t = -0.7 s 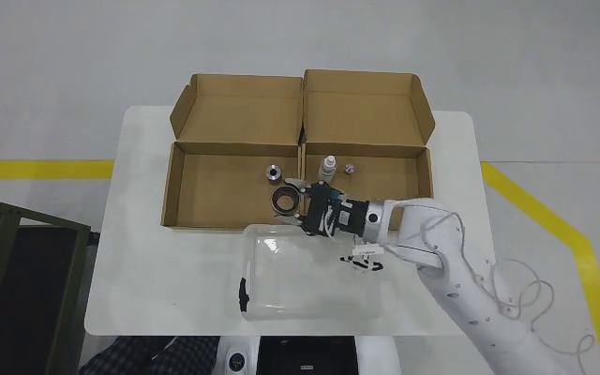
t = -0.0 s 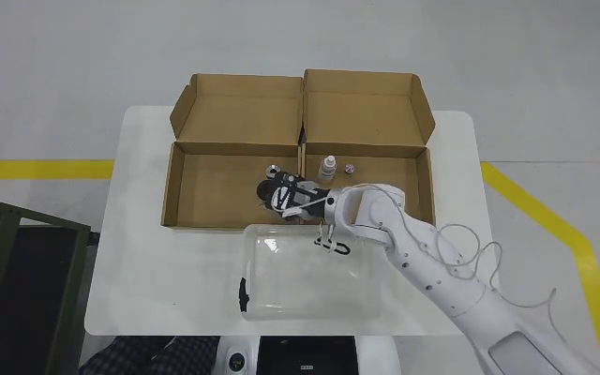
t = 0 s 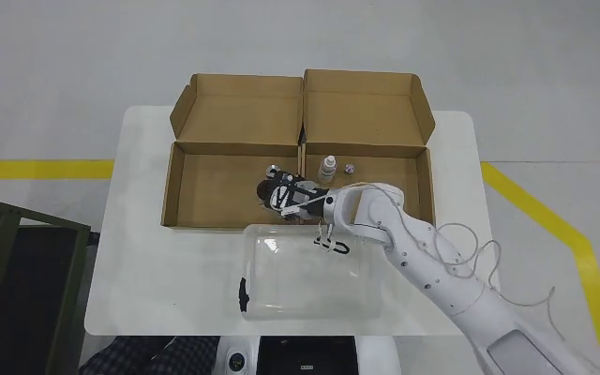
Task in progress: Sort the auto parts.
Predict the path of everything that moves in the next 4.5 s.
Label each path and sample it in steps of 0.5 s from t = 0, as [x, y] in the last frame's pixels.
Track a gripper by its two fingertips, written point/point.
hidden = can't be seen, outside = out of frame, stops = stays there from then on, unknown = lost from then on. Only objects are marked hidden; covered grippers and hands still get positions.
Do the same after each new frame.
robot's right gripper: [262, 204]/[271, 178] [261, 205]/[269, 181] [262, 206]/[270, 182] [261, 210]/[271, 179] [249, 203]/[261, 171] [296, 200]/[320, 156] [373, 208]/[415, 162] [423, 226]/[479, 186] [436, 235]/[495, 197] [436, 235]/[495, 197]

